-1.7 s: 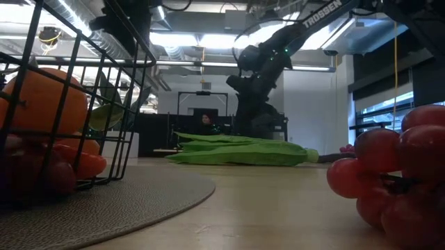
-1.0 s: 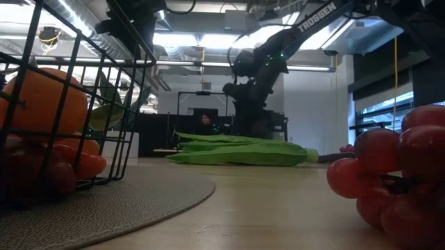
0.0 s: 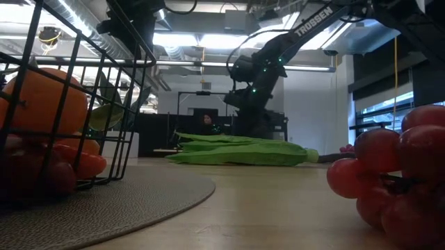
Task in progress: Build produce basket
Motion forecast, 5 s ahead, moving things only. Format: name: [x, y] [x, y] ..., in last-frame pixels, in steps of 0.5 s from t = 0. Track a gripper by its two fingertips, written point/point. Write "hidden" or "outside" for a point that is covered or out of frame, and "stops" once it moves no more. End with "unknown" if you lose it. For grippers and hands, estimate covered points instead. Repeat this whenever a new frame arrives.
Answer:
orange cluster with leaves: hidden hidden hidden [180, 14] hidden [71, 39] [61, 64] [64, 69] stops
robot's left gripper: [142, 57]/[151, 54] [142, 57]/[150, 55] [140, 57]/[145, 55] [125, 24]/[119, 13] outside outside outside outside outside outside [106, 4]/outside
robot's right gripper: [237, 138]/[238, 138] [244, 116]/[244, 116] [218, 41]/[218, 41] outside outside [116, 27]/[116, 27] [116, 37]/[116, 44] outside/[125, 7] [183, 2]/[181, 11] [253, 18]/[252, 21] [253, 25]/[253, 26]

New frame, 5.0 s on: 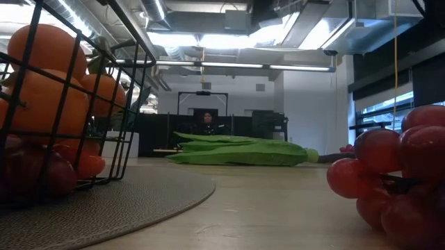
dark purple eggplant: [332, 158] [332, 158] [332, 158] [332, 158] [332, 158] [332, 158] [332, 158] [332, 158] [331, 152] [326, 122] [304, 75]
robot's left gripper: [106, 4]/outside [119, 11]/[118, 2] [126, 24]/[130, 18] [128, 30]/[132, 25] [128, 30]/[132, 25] [127, 30]/[129, 24] [127, 30]/[129, 24] [127, 30]/[130, 23] [127, 30]/[130, 23] [127, 30]/[130, 23] [123, 30]/[125, 23]
robot's right gripper: [253, 25]/[253, 26] [275, 77]/[278, 77] [301, 113]/[304, 113] [297, 121]/[300, 121] [299, 121]/[300, 121] [304, 128]/[307, 127] [312, 145]/[318, 144] [317, 158]/[324, 156] [324, 162]/[326, 162] [312, 140]/[313, 140] [279, 85]/[279, 85]

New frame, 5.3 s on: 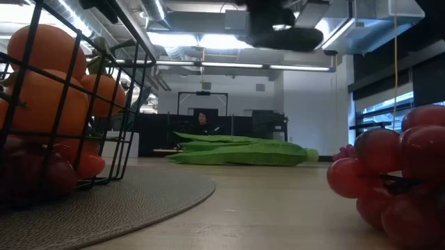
orange cluster with leaves: [64, 69] [64, 69] [64, 69] [64, 69] [64, 69] [65, 72] [67, 73] [68, 74] stops
robot's left gripper: [119, 23]/[117, 15] [103, 7]/outside outside outside outside outside outside outside outside outside outside
robot's right gripper: [254, 47]/[255, 47] outside outside outside outside outside outside outside [13, 23]/[14, 24] [15, 34]/[34, 47] [74, 40]/[88, 50]

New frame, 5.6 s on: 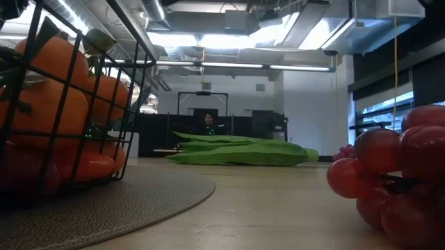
robot's left gripper: outside outside outside outside outside outside [125, 9]/[133, 0] [127, 14]/[136, 6] stops
robot's right gripper: outside/[159, 4] outside/[266, 4] outside [312, 43]/[312, 46] [254, 50]/[254, 54] [229, 84]/[230, 85] [229, 115]/[229, 116] [231, 117]/[231, 118] [232, 131]/[231, 132] [233, 140]/[233, 142] [235, 146]/[235, 147]

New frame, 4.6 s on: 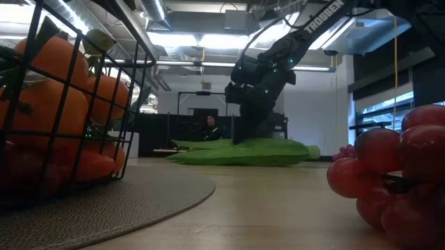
corn in green husk: [245, 152] [237, 143] [222, 127] [196, 72] [193, 60] [191, 59] [189, 58] [188, 57] [186, 55] [185, 55] [184, 51]
robot's left gripper: [127, 16]/[136, 8] [126, 16]/[135, 8] [125, 17]/[134, 9] [123, 18]/[130, 10] [118, 5]/outside [116, 5]/outside [123, 8]/[121, 3] [144, 27]/[140, 33] [146, 39]/[143, 45] [145, 45]/[141, 51] [141, 52]/[141, 52]
robot's right gripper: [234, 143]/[234, 145] [235, 146]/[235, 146] [220, 115]/[220, 115] [197, 62]/[197, 62] [191, 47]/[191, 47] [189, 45]/[189, 45] [189, 45]/[189, 45] [187, 42]/[187, 42] [185, 40]/[185, 40] stops

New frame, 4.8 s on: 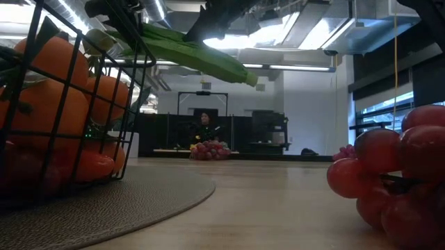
corn in green husk: [185, 55] [183, 46] [135, 57] [94, 39] [79, 27] [70, 20] [61, 12] [31, 7] hidden hidden hidden
robot's left gripper: [143, 50]/[141, 52] [141, 52]/[141, 52] [140, 48]/[140, 48] [133, 2]/[133, 2] outside outside outside outside outside outside outside
robot's right gripper: [185, 40]/[185, 40] [182, 27]/[182, 28] [182, 23]/[184, 27] [188, 29]/[189, 34] [197, 19]/[198, 23] [206, 19]/[206, 24] stops

